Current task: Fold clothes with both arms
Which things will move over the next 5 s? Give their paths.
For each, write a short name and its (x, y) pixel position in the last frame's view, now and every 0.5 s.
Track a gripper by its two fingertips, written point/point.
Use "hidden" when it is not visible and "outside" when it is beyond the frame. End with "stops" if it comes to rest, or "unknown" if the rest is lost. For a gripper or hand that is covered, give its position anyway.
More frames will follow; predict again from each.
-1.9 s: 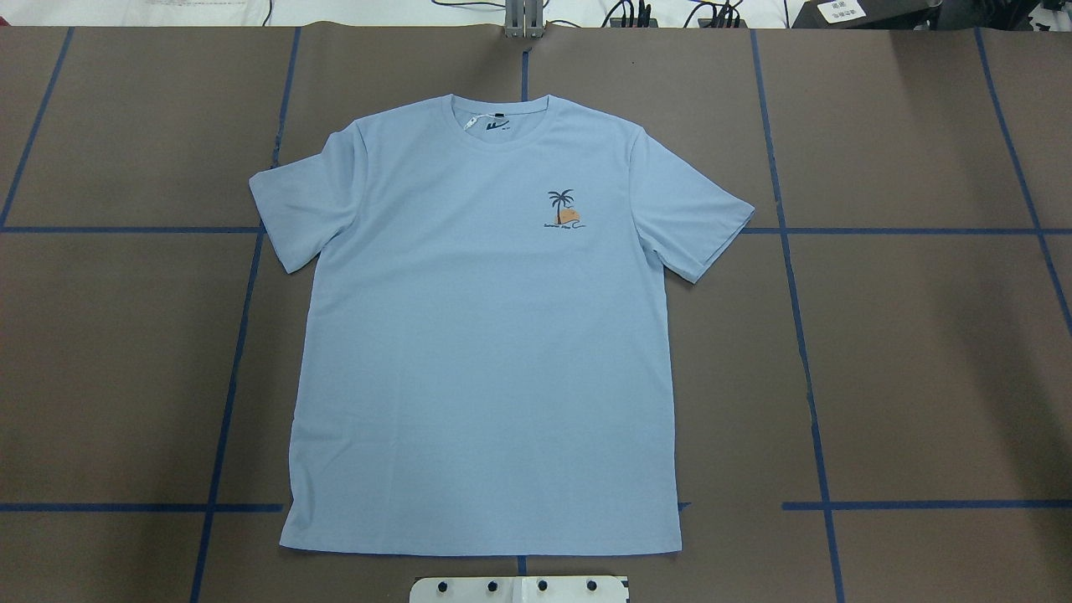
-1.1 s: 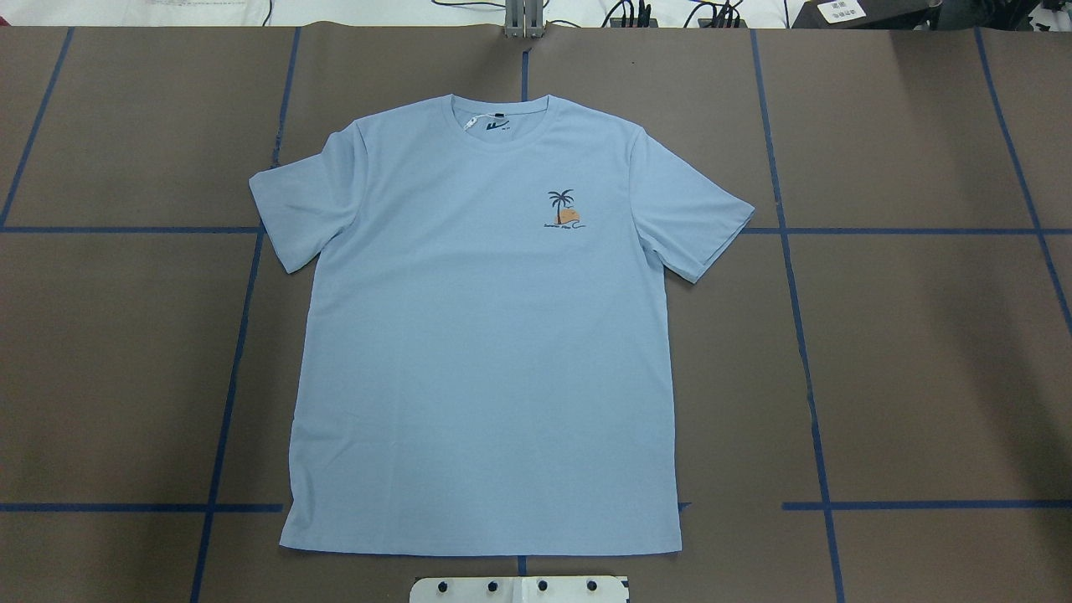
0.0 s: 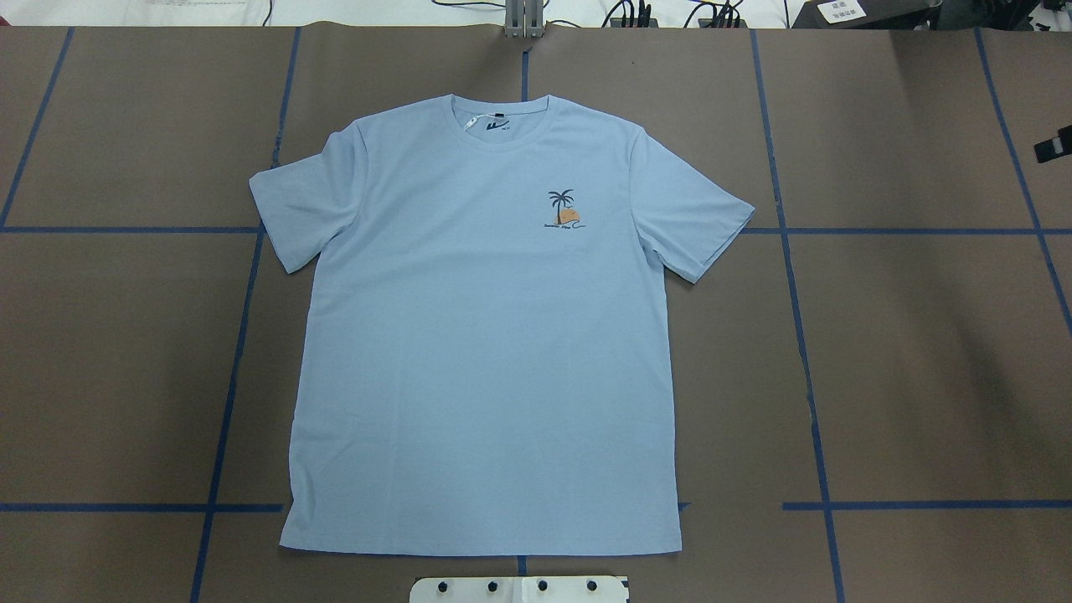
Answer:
robot's right gripper: (1034, 155)/outside (843, 171)/(893, 172) (761, 206)/(802, 206) (728, 215)/(763, 213) (728, 209)/(761, 207) (733, 205)/(745, 204) (722, 188)/(723, 188) (653, 167)/(654, 167) (592, 166)/(593, 166) (581, 161)/(581, 161) (573, 155)/(574, 156)

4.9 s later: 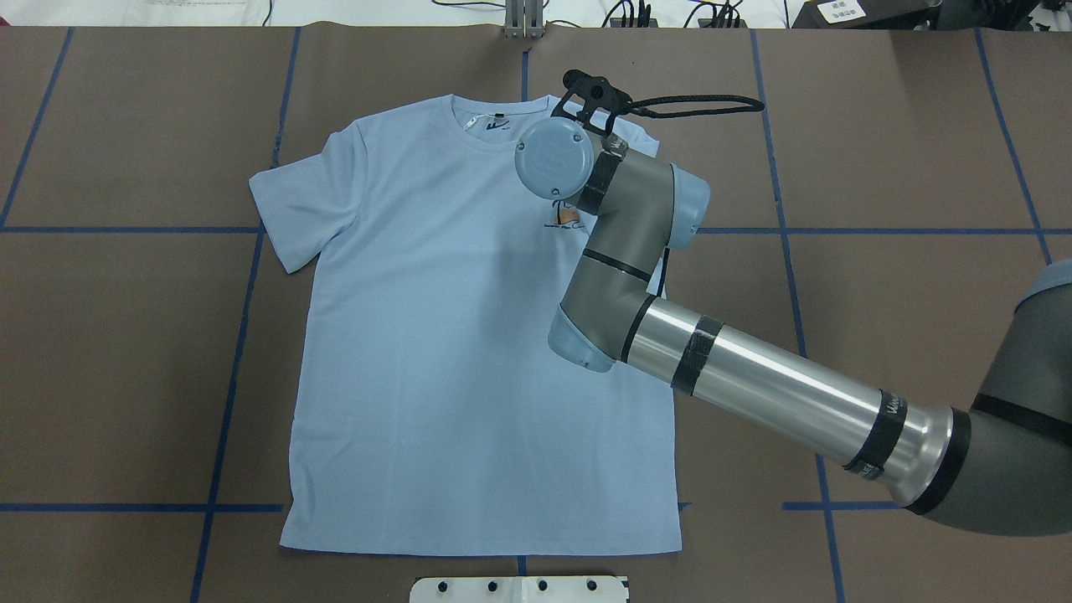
robot's left gripper: outside outside outside outside (26, 71)/(81, 76) (172, 113)/(202, 111) (251, 177)/(275, 174) (255, 186)/(279, 184) (252, 180)/(275, 178) (250, 176)/(274, 175) (246, 172)/(270, 172)
robot's right gripper: (576, 158)/(577, 158) (569, 150)/(569, 151) (548, 142)/(581, 156) (578, 103)/(641, 111) (763, 41)/(833, 34) (948, 19)/(1014, 5) (971, 24)/(1036, 8) stops

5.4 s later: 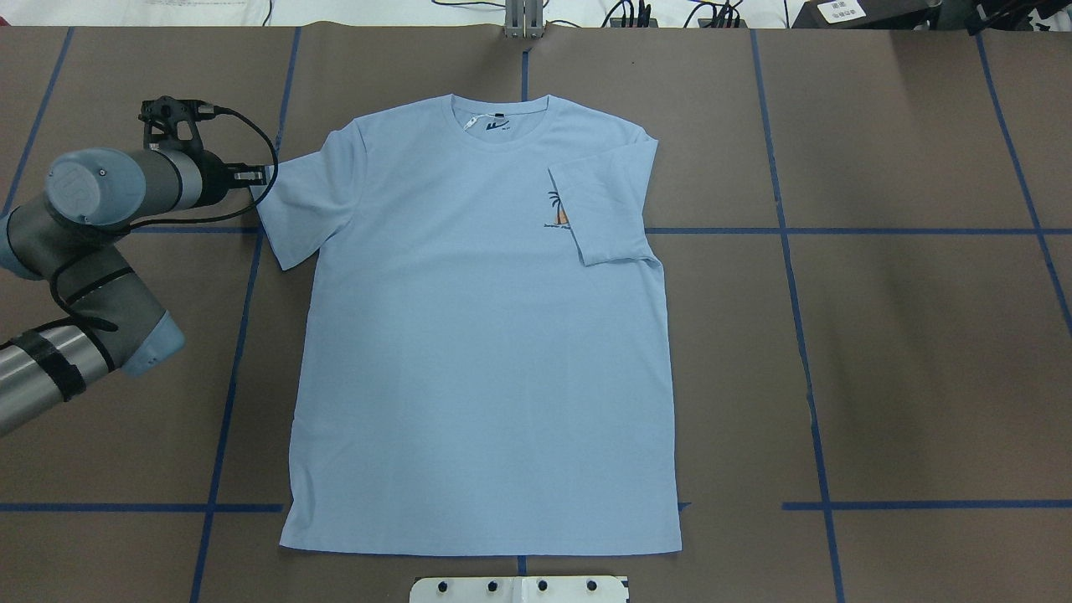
robot's left gripper: (245, 173)/(269, 173) (245, 175)/(269, 175) (248, 176)/(269, 176) (255, 177)/(262, 177) (261, 175)/(261, 175) (286, 163)/(287, 163) (394, 185)/(395, 185) (418, 186)/(418, 186) (396, 189)/(434, 187) (339, 220)/(404, 221) (295, 324)/(361, 323)
robot's right gripper: (972, 27)/(1038, 12) (973, 28)/(1038, 13) (973, 30)/(1038, 15) (974, 32)/(1039, 17) (974, 32)/(1039, 17) (974, 32)/(1039, 17) (972, 34)/(1037, 19) (967, 39)/(1032, 24) (943, 66)/(1007, 53) (866, 175)/(927, 176) (764, 358)/(828, 374)

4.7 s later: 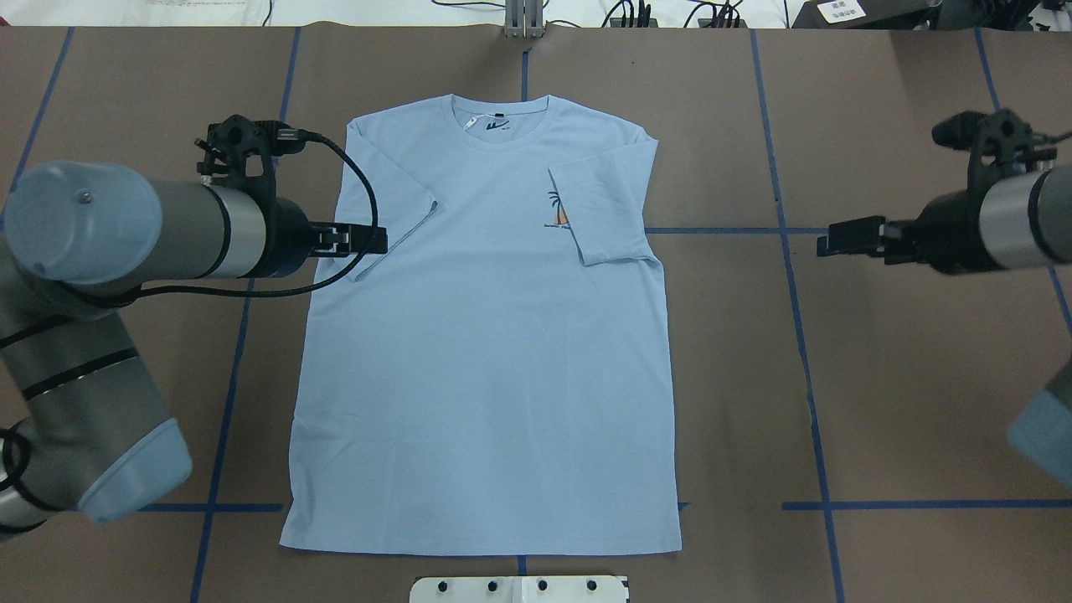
robot's left gripper: (318, 246)/(384, 247) (290, 400)/(355, 394) (299, 521)/(342, 511) (292, 544)/(330, 535) (285, 543)/(322, 535) (282, 537)/(319, 531) (281, 536)/(318, 531) (291, 536)/(314, 533) (309, 531)/(311, 530) (321, 526)/(322, 525) (328, 526)/(330, 525)
robot's right gripper: (818, 253)/(880, 260) (740, 423)/(802, 442) (729, 472)/(791, 493) (726, 479)/(789, 499) (725, 479)/(789, 498) (722, 479)/(785, 499) (711, 479)/(775, 499) (709, 478)/(772, 497) (678, 480)/(728, 502) (660, 505)/(701, 528) (656, 522)/(696, 544)

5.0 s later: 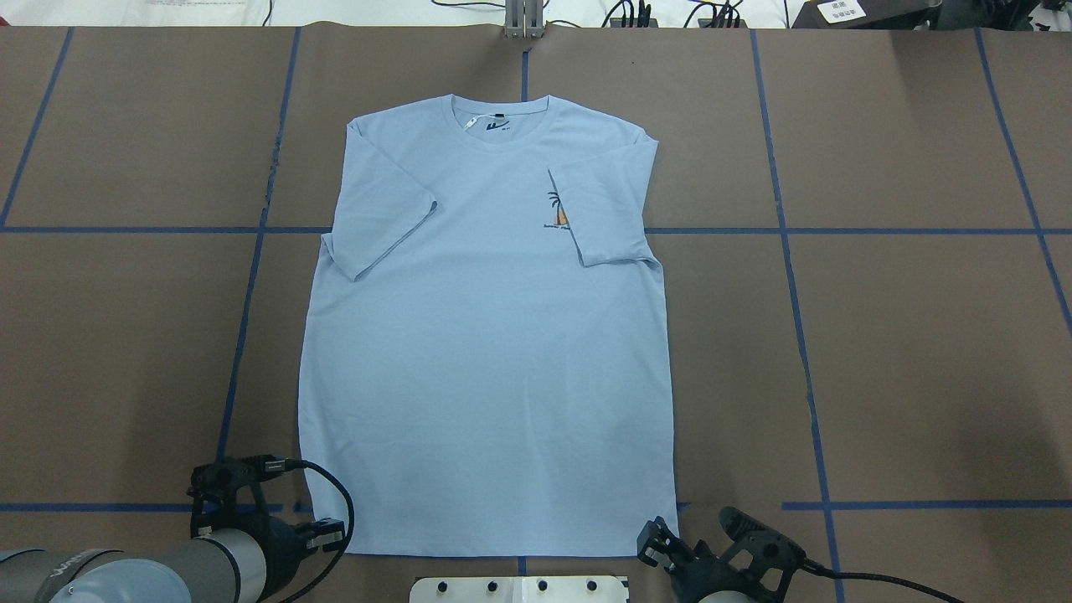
light blue t-shirt: (491, 332) (491, 332) (491, 332) (497, 334) (504, 375) (506, 360) (500, 300) (496, 293) (494, 289) stops
robot's left gripper: (328, 526)/(330, 525) (329, 526)/(331, 525) (330, 526)/(331, 525) (334, 526)/(336, 526) (308, 542)/(311, 541) (301, 473)/(303, 473) (311, 290)/(313, 290) (319, 218)/(320, 219) (327, 205)/(329, 205) stops
robot's right gripper: (656, 522)/(696, 544) (660, 531)/(693, 549) (668, 538)/(682, 546) (665, 525)/(666, 526) (736, 526)/(737, 526) (756, 445)/(757, 446) (700, 306)/(701, 306) (650, 212)/(651, 213) (642, 201)/(643, 201) (649, 192)/(650, 192) (652, 187)/(653, 187)

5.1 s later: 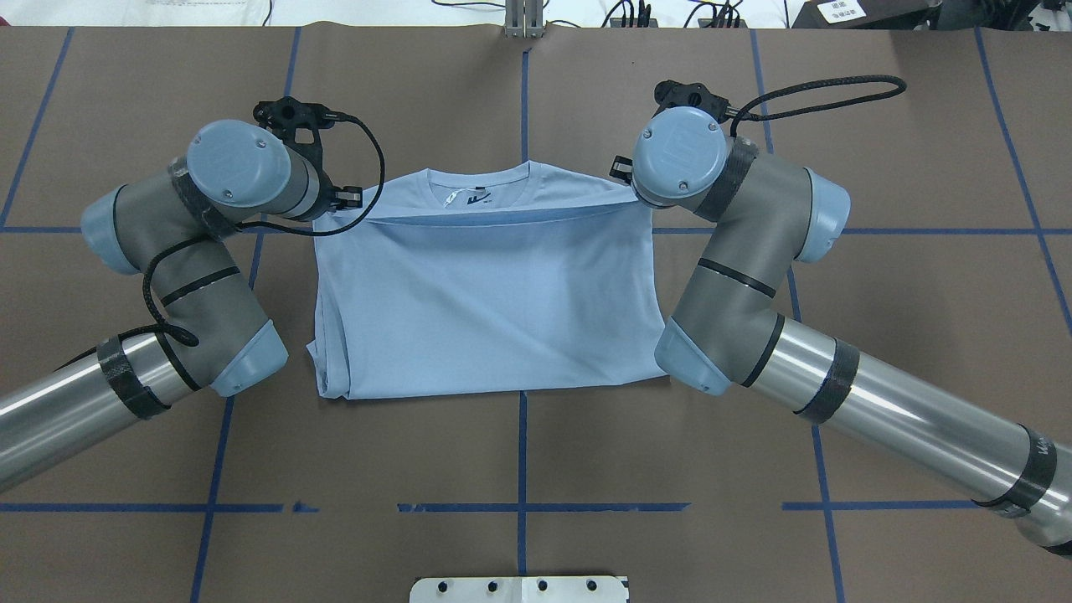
light blue t-shirt: (489, 285) (489, 285) (489, 285) (489, 285) (489, 285) (489, 285) (489, 285) (489, 285) (479, 278) (434, 252) (394, 215)
robot's left gripper: (332, 204)/(334, 204) (309, 199)/(353, 205) (271, 278)/(334, 284) (288, 361)/(344, 360) (315, 387)/(347, 386) (318, 388)/(349, 387) (324, 388)/(348, 387) (336, 386)/(336, 386) (295, 328)/(296, 329) (239, 201)/(239, 201) (244, 86)/(245, 86)
robot's right gripper: (654, 188)/(655, 189) (630, 181)/(671, 190) (621, 177)/(682, 189) (623, 178)/(685, 190) (624, 180)/(686, 192) stops

